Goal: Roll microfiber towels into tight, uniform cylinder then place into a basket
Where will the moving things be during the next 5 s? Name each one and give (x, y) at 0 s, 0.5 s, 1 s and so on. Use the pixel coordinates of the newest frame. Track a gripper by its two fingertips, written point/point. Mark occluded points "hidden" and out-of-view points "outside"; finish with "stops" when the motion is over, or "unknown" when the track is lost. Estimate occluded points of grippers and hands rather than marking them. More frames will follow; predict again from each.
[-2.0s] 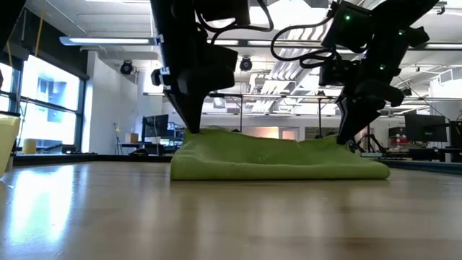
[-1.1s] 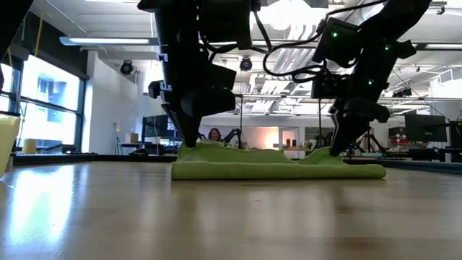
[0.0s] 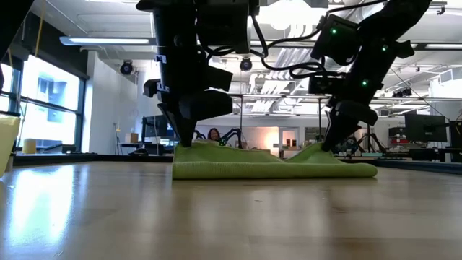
green microfiber towel: (267, 163) (267, 165) (269, 167) (271, 169) (271, 169) (265, 171) (264, 174) (265, 174) (288, 175) (311, 176) (320, 176)
robot's left gripper: (188, 139)/(188, 139) (188, 139)/(188, 139) (188, 139)/(188, 139) (188, 134)/(192, 138) (197, 154)/(203, 157) (194, 171)/(200, 172) (302, 113)/(311, 103) (249, 156)/(252, 155) (263, 174)/(270, 172) (307, 150)/(316, 143) (272, 134)/(278, 133)
robot's right gripper: (324, 149)/(323, 149) (323, 149)/(322, 147) (327, 149)/(326, 148) (338, 162)/(337, 162) (336, 162)/(336, 160) (332, 176)/(332, 172) (300, 153)/(301, 149) (310, 158)/(311, 157) (318, 173)/(320, 169) (308, 158)/(308, 152) (338, 133)/(335, 134)

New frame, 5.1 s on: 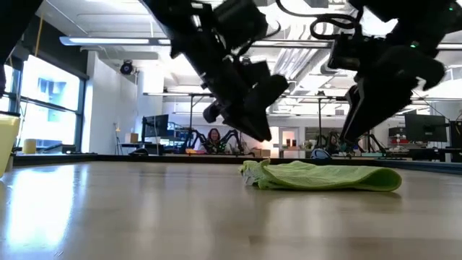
robot's left gripper: (266, 133)/(272, 133) (252, 144)/(258, 143) (243, 160)/(248, 160) (241, 162)/(245, 162) (269, 127)/(272, 125) (291, 104)/(291, 99) (289, 137)/(290, 144) (275, 171)/(276, 177) (271, 174)/(274, 177) (270, 174)/(274, 177) (270, 179)/(279, 171)
robot's right gripper: (345, 139)/(341, 139) (343, 178)/(337, 175) (336, 182)/(331, 179) (341, 180)/(335, 176) (376, 148)/(361, 148) (402, 145)/(378, 144) (428, 158)/(395, 152) (433, 175)/(397, 165) (408, 161)/(377, 149) (405, 190)/(373, 176) (400, 192)/(371, 179)

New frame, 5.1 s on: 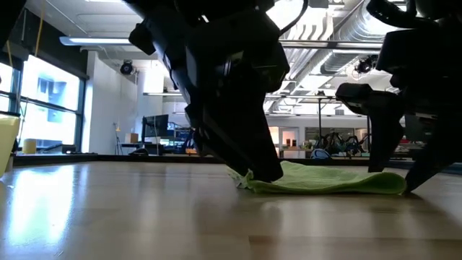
green microfiber towel: (318, 179) (321, 179) (325, 179) (325, 179) (321, 178) (312, 176) (302, 174) (292, 172) (290, 172) (289, 173) (285, 177)
robot's left gripper: (272, 178)/(282, 169) (277, 174)/(284, 168) (268, 171)/(256, 179) (270, 198)/(264, 206) (266, 203)/(267, 203) (277, 164)/(277, 164) (281, 149)/(281, 149) (241, 175)/(242, 175) stops
robot's right gripper: (400, 192)/(371, 179) (392, 189)/(378, 183) (398, 191)/(397, 191) (400, 192)/(400, 192) (403, 192)/(403, 192) (403, 166)/(403, 166) (404, 167)/(404, 167) (365, 165)/(363, 165) (401, 125)/(378, 134) (355, 147)/(338, 149) (346, 183)/(334, 180)

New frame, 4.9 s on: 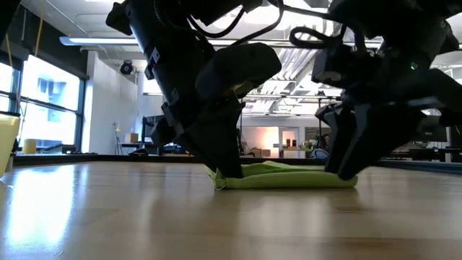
green microfiber towel: (284, 177) (285, 176) (284, 175) (285, 176) (287, 176) (290, 176) (293, 176) (294, 176) (304, 175) (302, 174) (292, 173)
robot's left gripper: (242, 174)/(243, 174) (227, 170)/(236, 169) (244, 120)/(253, 116) (253, 166)/(253, 172) (233, 186)/(235, 194) (236, 190)/(238, 191) (252, 190)/(253, 190) (258, 191)/(260, 190) (268, 161)/(270, 159) (269, 153)/(272, 151) (241, 180)/(244, 179)
robot's right gripper: (341, 175)/(329, 172) (351, 189)/(339, 186) (353, 191)/(341, 188) (354, 192)/(342, 189) (354, 192)/(341, 188) (369, 153)/(349, 152) (361, 190)/(342, 180) (371, 198)/(369, 197) (390, 174)/(389, 174) (387, 158)/(387, 158) (350, 185)/(350, 186)

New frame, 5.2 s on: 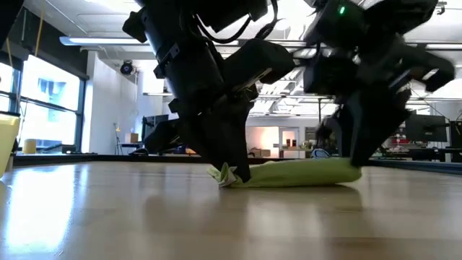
green microfiber towel: (288, 173) (289, 173) (286, 176) (304, 175) (294, 173) (276, 171) (274, 171) (274, 171) (275, 175) (283, 170) (285, 161)
robot's left gripper: (240, 181)/(243, 180) (239, 184)/(242, 182) (246, 182)/(249, 181) (253, 168)/(256, 165) (254, 159)/(258, 156) (245, 145)/(254, 139) (266, 83)/(267, 70) (260, 140)/(262, 137) (239, 156)/(242, 158) (232, 167)/(235, 169) (230, 184)/(233, 187)
robot's right gripper: (356, 167)/(348, 170) (359, 163)/(339, 154) (356, 190)/(337, 178) (381, 192)/(380, 192) (365, 177)/(365, 177) (345, 202)/(345, 202) (346, 201)/(346, 201) (346, 200)/(345, 200) (345, 199)/(345, 200) (347, 161)/(339, 166) (356, 129)/(341, 131)

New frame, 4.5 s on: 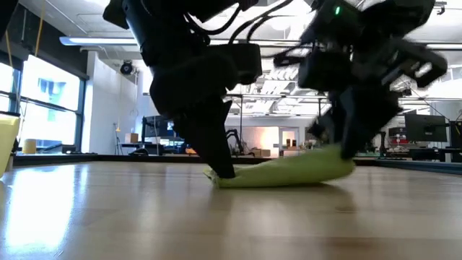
green microfiber towel: (283, 170) (285, 161) (287, 163) (289, 165) (285, 169) (283, 174) (284, 174) (284, 174) (284, 175) (293, 178) (306, 175)
robot's left gripper: (232, 167)/(235, 169) (230, 184)/(233, 187) (237, 183)/(241, 185) (238, 183)/(241, 185) (239, 183)/(243, 184) (238, 183)/(243, 184) (247, 146)/(252, 144) (264, 126)/(273, 128) (257, 169)/(267, 179) (252, 188)/(254, 187) (283, 151)/(285, 149)
robot's right gripper: (347, 161)/(339, 166) (356, 129)/(341, 131) (345, 130)/(327, 120) (370, 116)/(345, 110) (341, 162)/(322, 150) (357, 184)/(329, 172) (348, 192)/(343, 190) (348, 193)/(347, 192) (348, 193)/(347, 192) (366, 196)/(365, 196) (404, 178)/(403, 179)

